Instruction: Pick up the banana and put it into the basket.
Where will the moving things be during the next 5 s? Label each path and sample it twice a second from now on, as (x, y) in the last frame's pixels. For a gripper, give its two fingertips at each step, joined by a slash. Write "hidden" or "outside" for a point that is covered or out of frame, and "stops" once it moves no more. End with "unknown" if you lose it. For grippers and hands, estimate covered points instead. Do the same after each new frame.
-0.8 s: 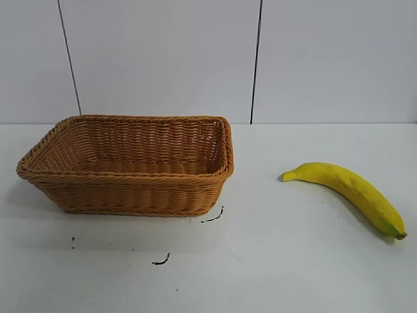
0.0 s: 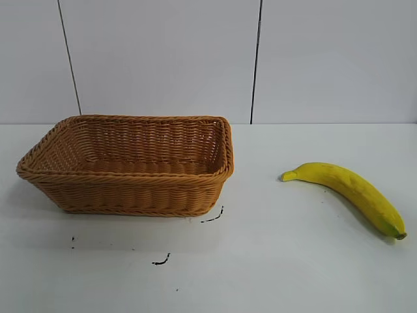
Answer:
yellow banana: (351, 189) (351, 189) (351, 189) (351, 189) (351, 189) (351, 189) (349, 189) (349, 174) (337, 106) (283, 63) (194, 78)
black robot gripper: outside outside (379, 71)/(416, 52) (359, 93)/(406, 75) (343, 143)/(390, 125) (333, 195)/(376, 179) (337, 201)/(367, 188) (343, 181)/(364, 170) (331, 114)/(354, 102) (278, 73)/(299, 59) (193, 89)/(209, 75)

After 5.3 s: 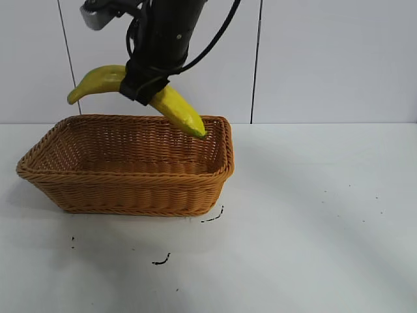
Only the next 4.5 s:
yellow banana: (142, 93) (137, 135) (140, 158) stops
black robot gripper: (143, 104)/(156, 91) (133, 149)/(148, 137) (130, 143)/(162, 120) (193, 111)/(234, 96) (262, 78)/(311, 72) (310, 80)/(363, 75) (357, 86)/(413, 79) outside outside outside

